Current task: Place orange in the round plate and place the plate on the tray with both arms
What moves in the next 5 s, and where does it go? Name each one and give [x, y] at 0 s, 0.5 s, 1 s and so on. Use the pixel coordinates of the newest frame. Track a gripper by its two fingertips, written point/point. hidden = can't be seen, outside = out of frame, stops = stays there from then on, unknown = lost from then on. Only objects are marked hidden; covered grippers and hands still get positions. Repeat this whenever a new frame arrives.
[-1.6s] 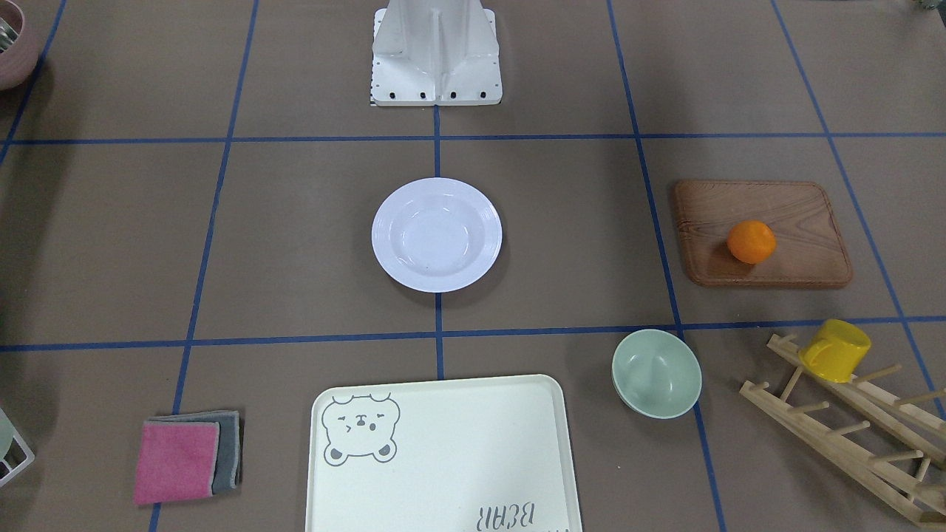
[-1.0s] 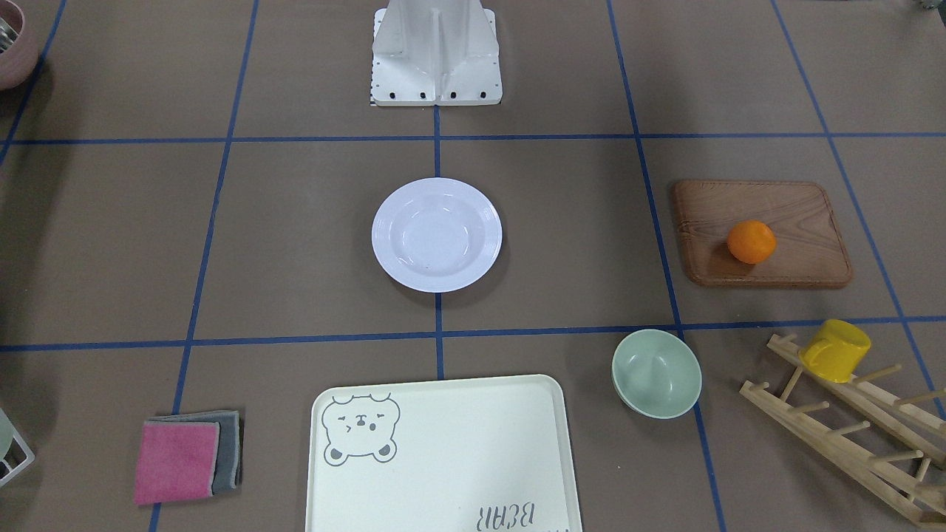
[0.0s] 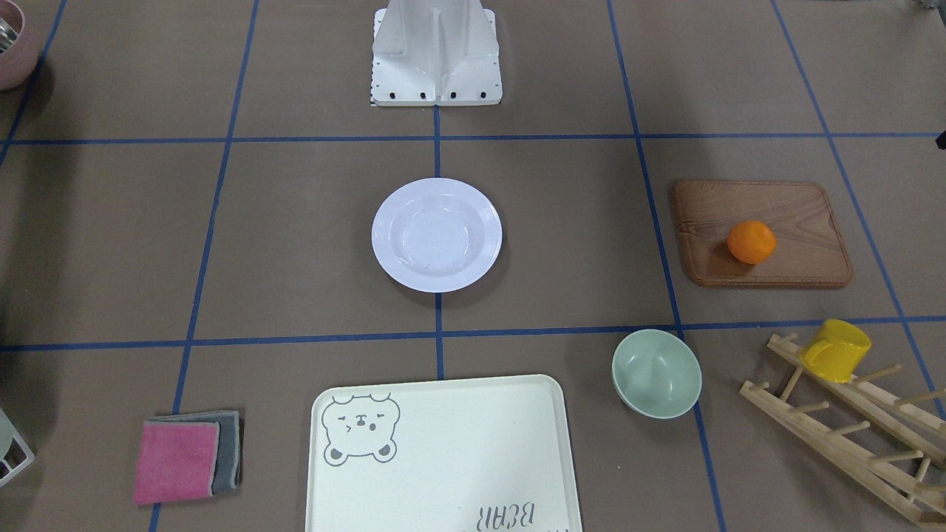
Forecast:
orange: [751, 241] [751, 241] [751, 241] [752, 242] [752, 242] [740, 240] [728, 237] [641, 227] [542, 218] [489, 219] [436, 220]
robot's left gripper: outside/[944, 145] [876, 207]/[820, 194] [803, 243]/[751, 233] [779, 250]/[730, 239] [774, 252]/[728, 241] [762, 248]/[721, 237] [751, 246]/[709, 235] [670, 239]/[626, 232] [553, 222]/[507, 219] [473, 228]/[429, 229] [458, 225]/[416, 226]

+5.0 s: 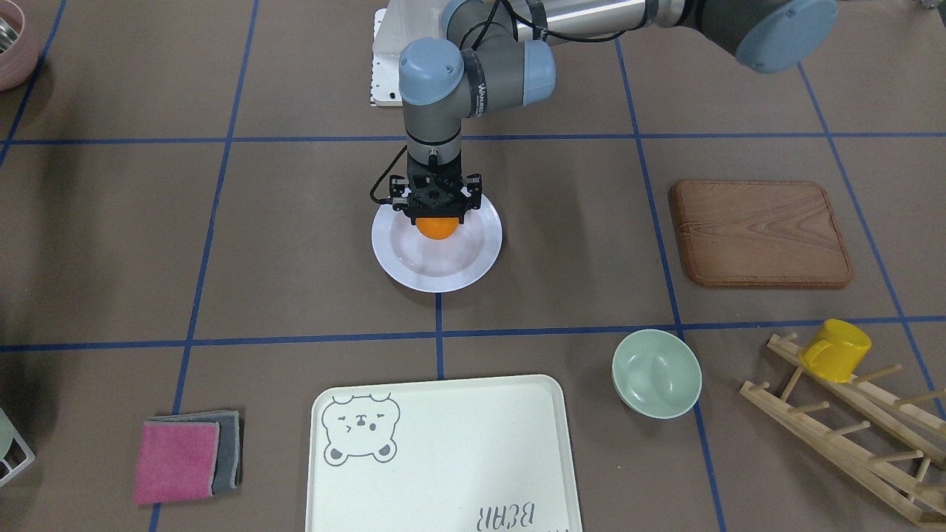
robot's left gripper: [458, 225]/[416, 226] [466, 229]/[414, 229] [578, 223]/[518, 211] [840, 181]/[760, 163] outside outside outside outside outside stops
robot's right gripper: outside outside outside [6, 194]/outside [70, 178]/[46, 188] [188, 177]/[172, 186] [280, 157]/[266, 165] [330, 168]/[319, 172] [364, 179]/[350, 182] [381, 184]/[368, 185] [400, 200]/[388, 200]

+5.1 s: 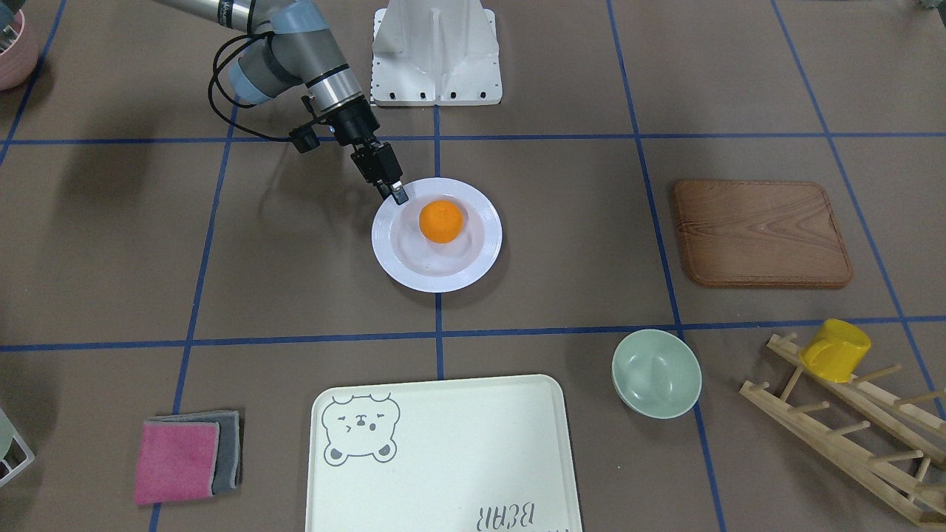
orange: [440, 222] [447, 229] [451, 251] [455, 276] [444, 356] [431, 445] [420, 507] [416, 501] [413, 491] [415, 473] [417, 454]
white round plate: [436, 233] [443, 241] [447, 247] [450, 252] [440, 323] [428, 404] [420, 462] stops
robot's right gripper: [402, 203]/[391, 203] [402, 216]/[398, 216] [401, 226]/[399, 226] [401, 220]/[401, 220] [379, 261]/[379, 261] [376, 357]/[376, 357] [383, 417]/[383, 416] [384, 422]/[381, 412] [411, 399]/[380, 379] [333, 380]/[276, 364] [97, 359]/[13, 362]

